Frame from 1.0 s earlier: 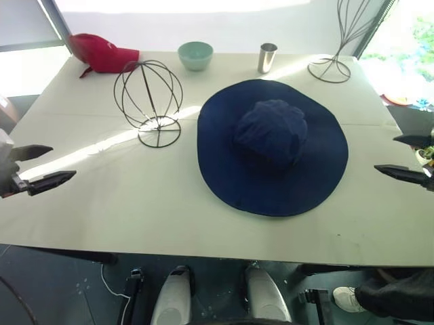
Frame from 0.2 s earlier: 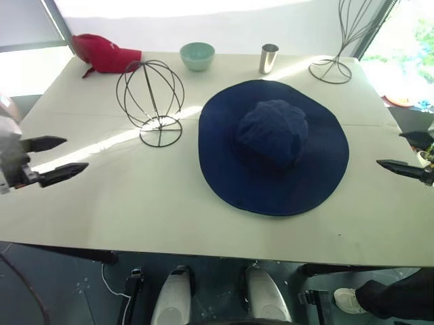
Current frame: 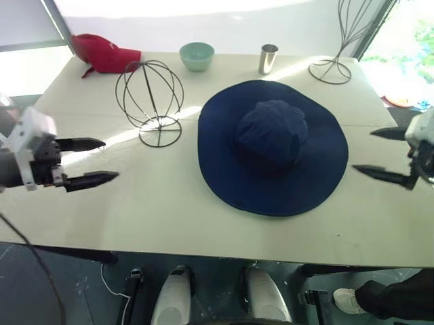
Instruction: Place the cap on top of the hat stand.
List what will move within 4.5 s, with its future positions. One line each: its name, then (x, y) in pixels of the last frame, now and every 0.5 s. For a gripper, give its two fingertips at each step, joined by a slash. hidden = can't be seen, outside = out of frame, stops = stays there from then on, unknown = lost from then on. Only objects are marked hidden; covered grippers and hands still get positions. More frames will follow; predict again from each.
navy wide-brimmed hat: (271, 146) (271, 146) (271, 146) (266, 113) (261, 81) (244, 50) (138, 39) (108, 55) (122, 101) (126, 112)
left gripper: (106, 144)/(119, 174) (155, 158)/(153, 193) (158, 153)/(156, 188) (152, 144)/(157, 176) (146, 134)/(159, 164) (132, 121)/(153, 147) (69, 122)/(101, 139) (47, 128)/(82, 141) (33, 137)/(70, 149) (34, 137)/(72, 149)
right gripper: (370, 133)/(352, 166) (314, 202)/(305, 239) (288, 182)/(275, 213) (285, 151)/(277, 172) (282, 119)/(279, 131) (267, 78)/(268, 82) (172, 43)/(173, 48) (137, 64)/(138, 68) (152, 116)/(154, 119) (152, 123)/(155, 138)

